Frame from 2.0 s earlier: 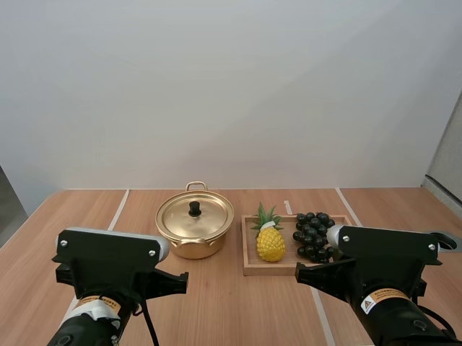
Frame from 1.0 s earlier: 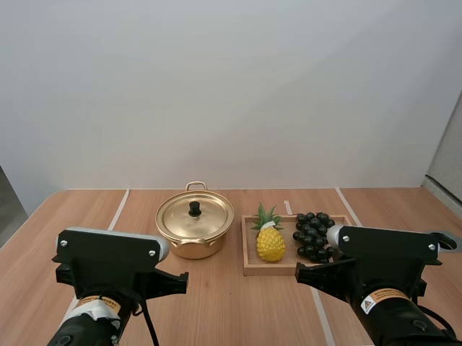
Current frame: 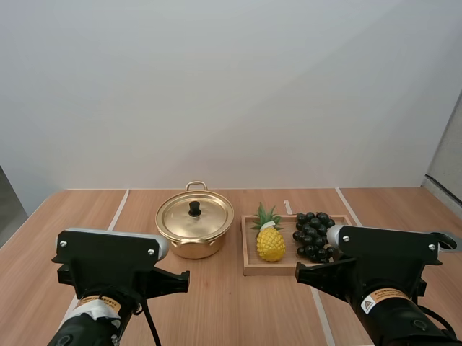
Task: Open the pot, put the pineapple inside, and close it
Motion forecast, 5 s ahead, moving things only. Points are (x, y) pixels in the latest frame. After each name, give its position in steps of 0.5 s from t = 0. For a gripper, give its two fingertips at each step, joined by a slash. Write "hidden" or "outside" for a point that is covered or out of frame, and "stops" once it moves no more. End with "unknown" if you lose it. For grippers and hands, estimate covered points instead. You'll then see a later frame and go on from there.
robot's left gripper: (144, 245)/(144, 245) (143, 245)/(144, 245) (122, 245)/(165, 245) (76, 151)/(138, 159) (45, 35)/(121, 52) (131, 88)/(173, 103) (164, 120)/(195, 135) (177, 166)/(202, 176) (181, 190)/(203, 200) (192, 198)/(211, 211) (186, 202)/(204, 216)
robot's right gripper: (341, 254)/(341, 254) (343, 254)/(343, 254) (327, 251)/(372, 257) (347, 220)/(399, 217) (372, 149)/(436, 136) (291, 177)/(333, 174) (272, 187)/(309, 187) (272, 194)/(308, 190) (273, 189)/(309, 184) stops

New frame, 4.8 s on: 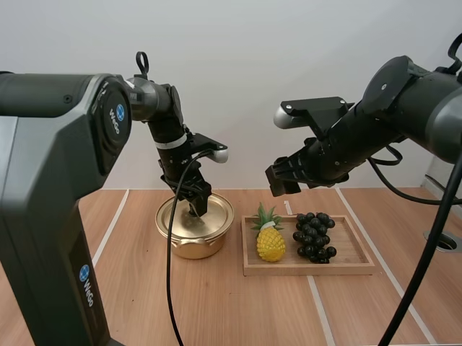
gold pot lid with black knob: (195, 215) (194, 214) (195, 190) (193, 82) hidden hidden hidden hidden hidden hidden hidden
robot's left gripper: (186, 199)/(204, 213) (189, 207)/(200, 215) (192, 198)/(199, 203) (188, 85)/(197, 92) outside outside stops
robot's right gripper: (274, 190)/(308, 183) (274, 190)/(308, 183) (274, 189)/(308, 181) (274, 189)/(308, 181) (274, 189)/(309, 180) (264, 186)/(298, 183) (258, 214)/(288, 216) (264, 229)/(293, 229) (245, 241)/(274, 238) (250, 249)/(277, 242) (251, 246)/(276, 239)

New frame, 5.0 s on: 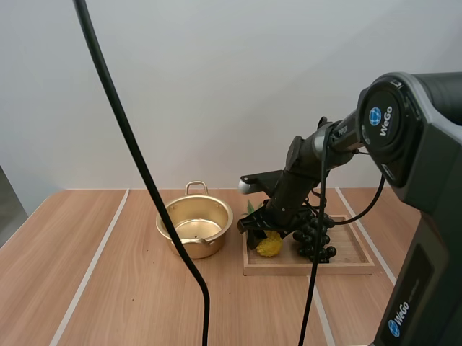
yellow toy pineapple: (264, 232) (263, 159) (218, 173) (193, 194) (198, 216) (200, 220) (201, 221) stops
robot's right gripper: (251, 246)/(276, 239) (248, 174)/(274, 167) (196, 170)/(219, 156) (189, 221)/(207, 202) (195, 231)/(210, 210) (199, 240)/(213, 219) (199, 241)/(213, 221) (198, 241)/(213, 219) (189, 193)/(209, 172) (253, 48)/(290, 34) outside

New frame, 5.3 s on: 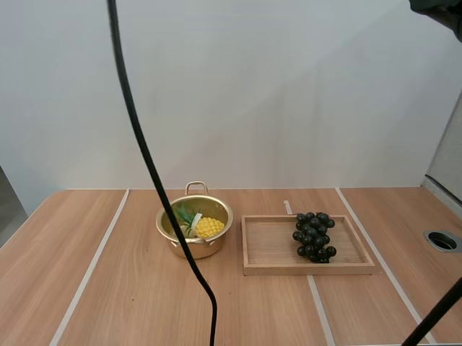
gold pot lid with black knob: hidden (161, 0) (177, 94) (189, 156) (196, 189) (190, 205) (190, 205) (190, 208) (191, 216) stops
robot's left gripper: outside outside (171, 88)/(183, 93) (186, 154)/(195, 158) (192, 181)/(201, 185) (187, 197)/(195, 201) (187, 197)/(195, 201) (187, 198)/(196, 202) (187, 210)/(196, 214) stops

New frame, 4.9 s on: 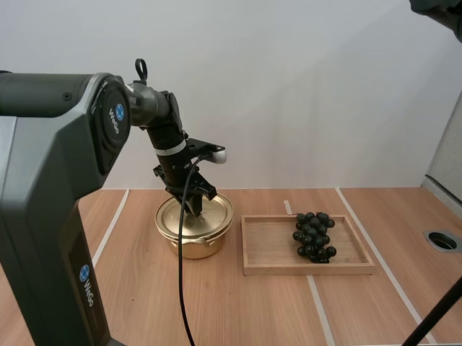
robot's left gripper: (190, 208)/(198, 212) (186, 209)/(201, 216) (180, 166)/(203, 179) outside outside (15, 16)/(99, 23) (54, 148)/(117, 149) (79, 225)/(131, 224) (81, 242)/(131, 240) (91, 245)/(139, 241) (102, 243)/(150, 245)
robot's right gripper: outside outside outside outside outside (306, 9)/(355, 9) (306, 101)/(353, 108) (316, 212)/(359, 209) (319, 234)/(362, 233) (305, 262)/(346, 258) (303, 258)/(346, 255)

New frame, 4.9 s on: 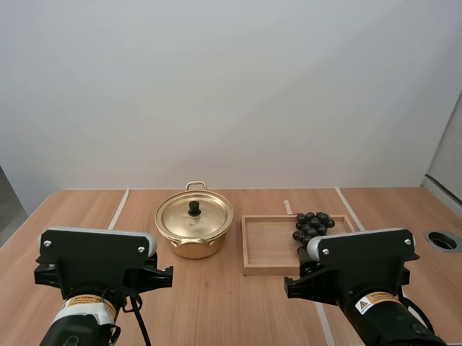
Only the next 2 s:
robot's left gripper: (98, 242)/(146, 243) (104, 245)/(151, 247) (106, 246)/(153, 246) (129, 246)/(130, 246) (133, 246)/(133, 246)
robot's right gripper: (303, 258)/(346, 254) (307, 258)/(350, 257) (324, 258)/(341, 257) (332, 258)/(332, 258) (333, 258)/(333, 258)

